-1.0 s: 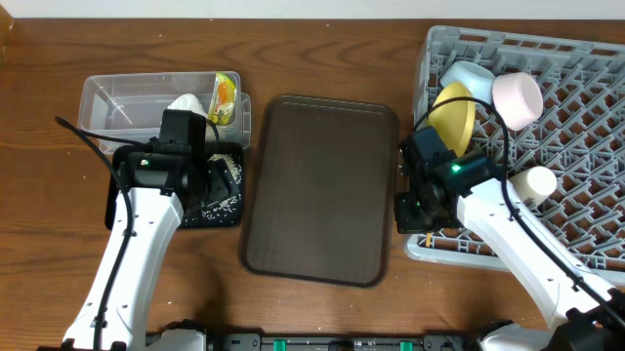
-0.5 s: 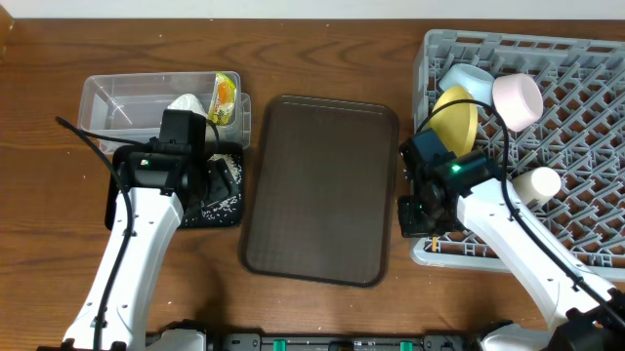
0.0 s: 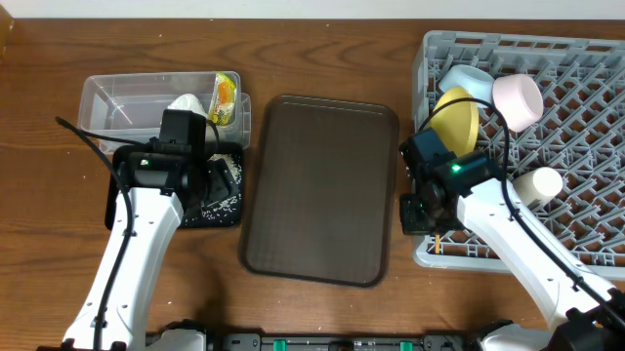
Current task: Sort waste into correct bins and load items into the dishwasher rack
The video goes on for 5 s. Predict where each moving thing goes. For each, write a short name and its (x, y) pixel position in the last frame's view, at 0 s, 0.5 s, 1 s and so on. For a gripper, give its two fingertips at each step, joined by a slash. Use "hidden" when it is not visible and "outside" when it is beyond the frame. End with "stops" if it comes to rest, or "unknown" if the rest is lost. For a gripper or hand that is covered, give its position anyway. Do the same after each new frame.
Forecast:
robot's left gripper: (183, 205)/(225, 186) (195, 191)/(240, 183) (197, 216)/(242, 209) (186, 220)/(232, 213) (178, 223)/(226, 217) stops
robot's right gripper: (419, 224)/(419, 224) (425, 155)/(470, 162) (475, 175)/(527, 193) (466, 195)/(520, 205) (473, 210)/(529, 221) (474, 211)/(530, 222) (498, 201)/(555, 214) (481, 192)/(533, 201) (460, 200)/(516, 198) stops

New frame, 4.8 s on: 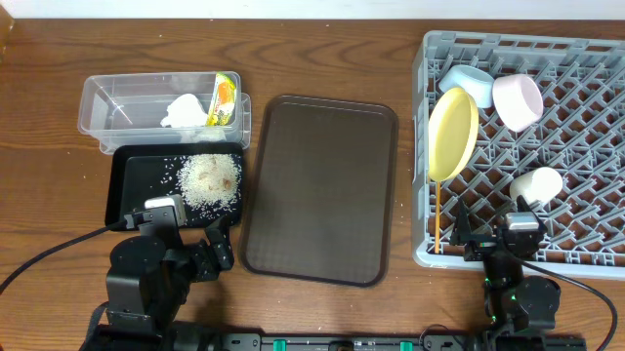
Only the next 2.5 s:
robot's left gripper: (178, 224)/(226, 219) (167, 228)/(214, 219) (168, 199)/(212, 193) (174, 202)/(218, 197) stops

